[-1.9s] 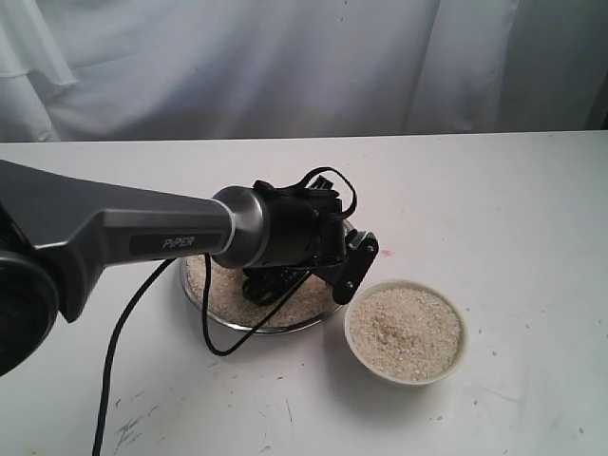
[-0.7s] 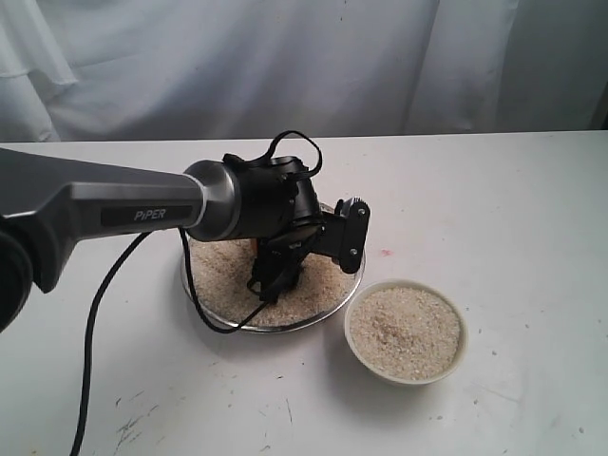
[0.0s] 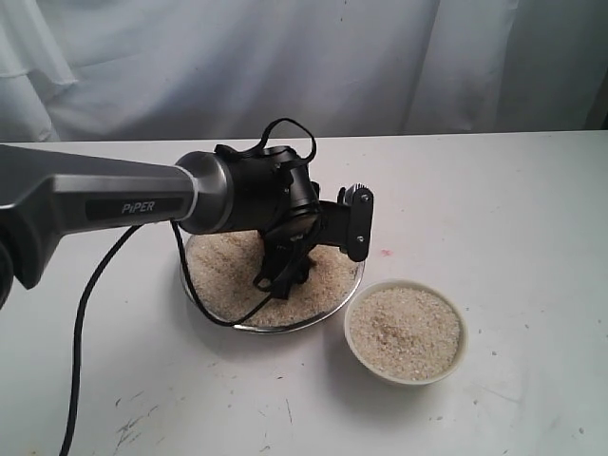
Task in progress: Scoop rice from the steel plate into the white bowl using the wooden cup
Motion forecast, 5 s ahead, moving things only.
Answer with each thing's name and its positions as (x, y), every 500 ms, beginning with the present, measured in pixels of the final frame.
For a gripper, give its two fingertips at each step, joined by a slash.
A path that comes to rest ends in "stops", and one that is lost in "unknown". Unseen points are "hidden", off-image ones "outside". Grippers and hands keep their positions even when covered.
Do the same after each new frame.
wooden cup: (288, 241) (289, 239) (289, 218) (287, 202) (288, 202) (314, 227) (339, 252) (343, 265) hidden hidden hidden
robot's left gripper: (350, 200)/(333, 254) (350, 199)/(334, 254) (343, 184)/(330, 240) (343, 165)/(334, 224) (336, 158)/(326, 221) (372, 183)/(359, 250) (397, 224)/(374, 294) (410, 232)/(374, 299) (415, 250)/(371, 309) (414, 239)/(367, 294) (432, 235)/(380, 286)

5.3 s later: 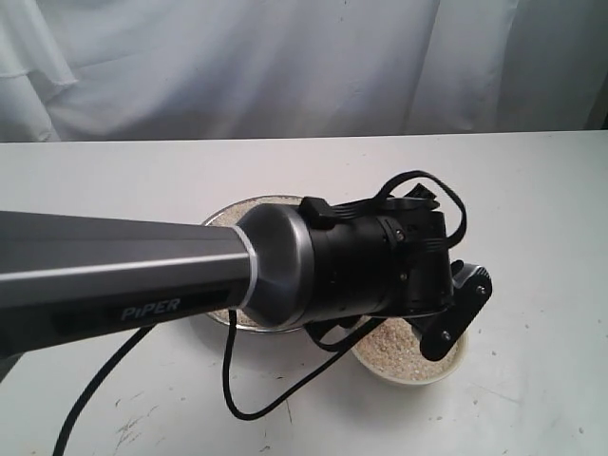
wooden cup: hidden hidden (375, 246) (380, 244) (380, 240) (384, 240) (387, 239) (386, 236) (387, 233) stops
robot's left gripper: (436, 239)/(381, 287) (444, 236)/(387, 280) (459, 235)/(397, 274) (460, 233)/(397, 271) (462, 228)/(398, 265) (464, 225)/(399, 261) (476, 232)/(407, 263) (473, 232)/(403, 260) (481, 225)/(408, 250) (487, 229)/(413, 253) (484, 228)/(409, 248)

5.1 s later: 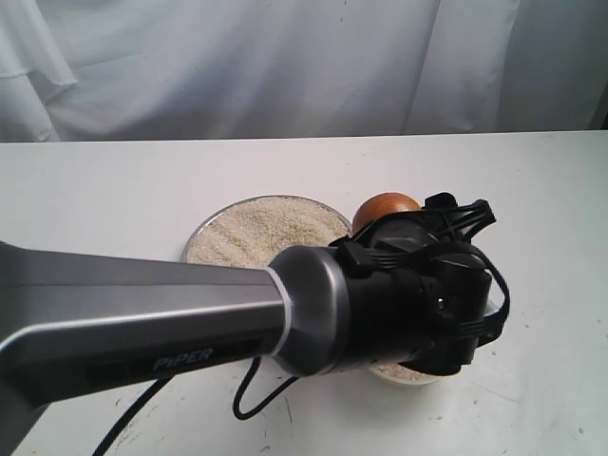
wooden cup: (389, 231) (391, 229) (394, 226) (398, 222) (403, 220) (409, 220) (408, 221) (398, 209) (396, 179) (362, 147) (301, 128)
robot's left gripper: (485, 230)/(410, 249) (484, 231)/(407, 245) (486, 228)/(408, 240) (492, 223)/(412, 230) (504, 229)/(422, 231) (511, 227)/(427, 229) (511, 232)/(424, 230) (503, 209)/(421, 220) (479, 161)/(438, 234) (443, 109)/(451, 196) (354, 100)/(386, 176)

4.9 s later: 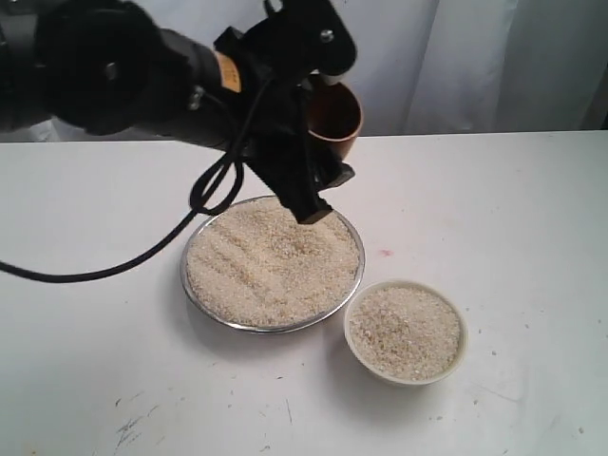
wooden cup: (325, 122) (204, 155) (95, 185) (96, 207) (128, 232) (124, 241) (127, 243) (135, 246) stops
robot's left gripper: (377, 101)/(405, 180) (237, 132)/(282, 194) (139, 144)/(195, 189) (140, 158)/(195, 190) (171, 190)/(220, 216) (167, 198)/(216, 216) (175, 203)/(220, 225) (176, 201)/(221, 222) (167, 188)/(228, 206) (142, 77)/(192, 89) (94, 70)/(94, 70)

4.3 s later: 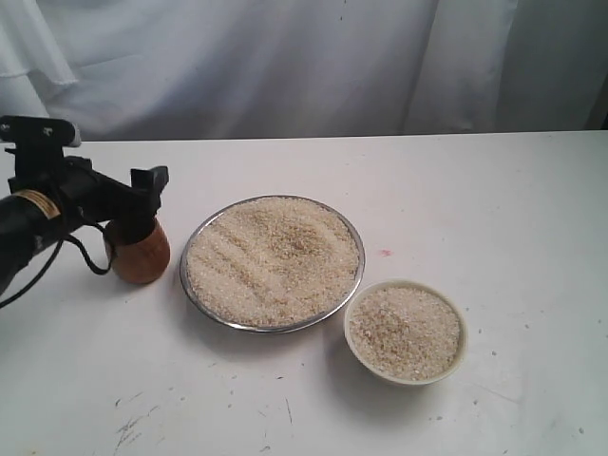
robot's left gripper: (156, 125)/(223, 143) (117, 34)/(118, 34) (82, 89)/(82, 89) (81, 89)/(81, 89) outside outside outside outside outside stops

